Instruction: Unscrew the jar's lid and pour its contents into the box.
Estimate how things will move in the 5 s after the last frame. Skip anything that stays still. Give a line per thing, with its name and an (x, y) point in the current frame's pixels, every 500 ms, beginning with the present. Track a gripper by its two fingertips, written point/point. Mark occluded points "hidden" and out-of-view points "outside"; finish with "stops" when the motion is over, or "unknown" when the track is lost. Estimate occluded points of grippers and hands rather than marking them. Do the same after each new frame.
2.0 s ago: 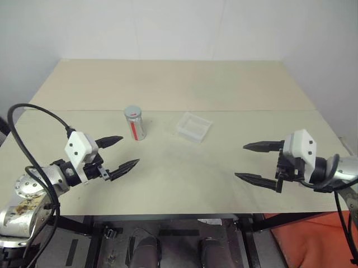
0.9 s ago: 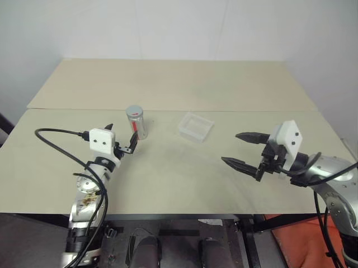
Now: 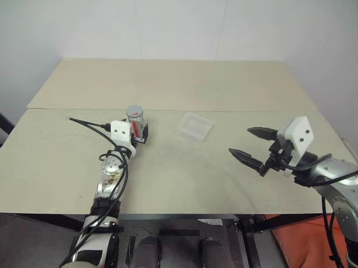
silver jar with red stripe: (137, 125) (133, 123) (127, 122) (135, 124) (158, 128) (170, 132) (174, 134) (174, 135) (173, 138) (175, 144) (178, 149)
grey lid with red mark: (134, 111) (131, 110) (124, 108) (133, 110) (156, 115) (169, 118) (173, 120) (174, 121) (173, 125) (174, 131) (179, 137)
left gripper: (125, 119)/(148, 123) (124, 119)/(141, 122) (117, 118)/(133, 120) (127, 121)/(142, 124) (152, 126)/(165, 132) (163, 130)/(177, 138) (167, 131)/(181, 139) (167, 131)/(181, 140) (168, 134)/(180, 144) (169, 140)/(181, 152) (171, 145)/(184, 158)
right gripper: (247, 130)/(229, 149) (243, 131)/(224, 149) (231, 130)/(212, 149) (208, 119)/(189, 137) (185, 106)/(165, 123) (175, 110)/(153, 125) (177, 110)/(156, 125) (176, 110)/(157, 123) (170, 114)/(157, 128) (164, 120)/(158, 141) (160, 126)/(161, 153)

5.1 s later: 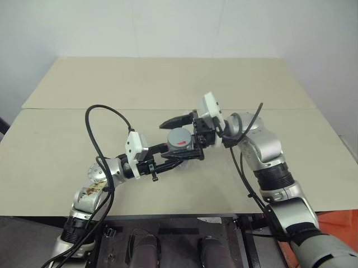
silver jar with red stripe: (179, 150) (169, 143) (163, 141) (168, 135) (173, 133) (174, 132) (175, 134) (176, 140) (177, 143) stops
grey lid with red mark: (180, 138) (168, 129) (162, 128) (168, 122) (173, 120) (175, 120) (175, 121) (176, 127) (177, 130) stops
left gripper: (172, 146)/(184, 160) (164, 138)/(176, 148) (158, 136)/(170, 145) (162, 132)/(174, 140) (166, 130)/(178, 138) (167, 129)/(180, 138) (168, 131)/(180, 140) (169, 136)/(181, 146) (171, 138)/(183, 149) stops
right gripper: (159, 127)/(161, 156) (174, 105)/(165, 129) (192, 93)/(173, 113) (185, 101)/(163, 117) (182, 107)/(159, 121) (178, 108)/(158, 120) (174, 110)/(160, 122) (170, 114)/(162, 132) (174, 106)/(171, 130) (178, 99)/(180, 129) (179, 95)/(166, 122)

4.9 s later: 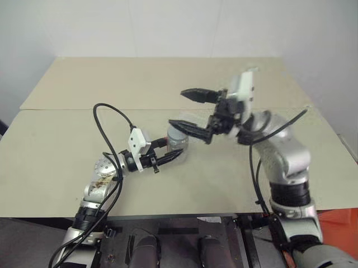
silver jar with red stripe: (178, 145) (177, 141) (177, 140) (173, 140) (170, 140) (170, 140) (171, 140) (170, 138) stops
grey lid with red mark: (178, 132) (178, 128) (177, 128) (173, 127) (170, 127) (171, 127) (171, 127) (170, 126) stops
left gripper: (172, 140)/(183, 150) (172, 138)/(183, 147) (171, 137)/(182, 147) (168, 137)/(179, 146) (164, 136)/(177, 145) (164, 136)/(177, 145) (166, 136)/(178, 145) (164, 135)/(176, 144) stops
right gripper: (180, 93)/(168, 121) (177, 103)/(157, 124) (177, 106)/(156, 122) (183, 110)/(162, 127) (189, 115)/(168, 132) (183, 108)/(162, 126) (171, 106)/(150, 122) (179, 111)/(159, 128) (189, 116)/(169, 133) (194, 120)/(175, 137) (170, 109)/(149, 126)

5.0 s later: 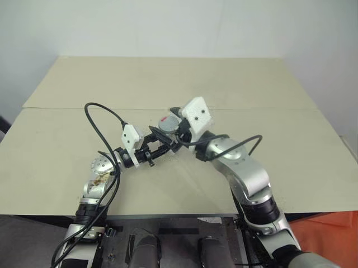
silver jar with red stripe: (168, 137) (168, 138) (168, 138) (167, 138) (167, 138) (168, 138) (168, 138) (168, 138) (168, 138) (165, 135) (165, 128)
grey lid with red mark: (168, 125) (168, 125) (168, 125) (167, 125) (166, 125) (168, 125) (168, 124) (170, 120) (183, 99) (219, 127) (236, 159)
left gripper: (162, 135)/(175, 142) (163, 135)/(175, 143) (162, 135)/(174, 143) (161, 135)/(173, 143) (161, 135)/(172, 143) (162, 135)/(174, 143) (163, 135)/(174, 144) (163, 136)/(175, 144) (163, 136)/(175, 144) (160, 132)/(171, 139) (160, 125)/(171, 132)
right gripper: (170, 109)/(149, 126) (172, 108)/(152, 125) (177, 113)/(157, 129) (182, 117)/(163, 133) (182, 122)/(165, 142) (175, 116)/(157, 133) (171, 116)/(156, 129) (174, 112)/(160, 124) (188, 92)/(172, 100) (223, 119)/(207, 128) (238, 147)/(223, 156)

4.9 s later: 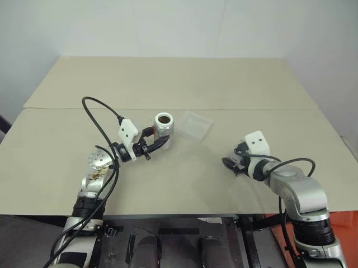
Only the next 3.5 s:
silver jar with red stripe: (164, 131) (171, 115) (180, 101) (185, 100) (178, 93) (152, 104) (138, 114) (139, 117)
left gripper: (158, 128)/(169, 136) (169, 109)/(175, 119) (180, 95)/(185, 98) (184, 95)/(191, 97) (177, 87)/(184, 89) (145, 102)/(157, 104) (130, 113)/(144, 114) (124, 122)/(145, 125)
right gripper: (236, 150)/(222, 159) (246, 137)/(226, 146) (254, 133)/(229, 142) (256, 135)/(230, 142) (255, 136)/(230, 144) (251, 139)/(227, 146) (246, 137)/(222, 145) (244, 137)/(220, 146)

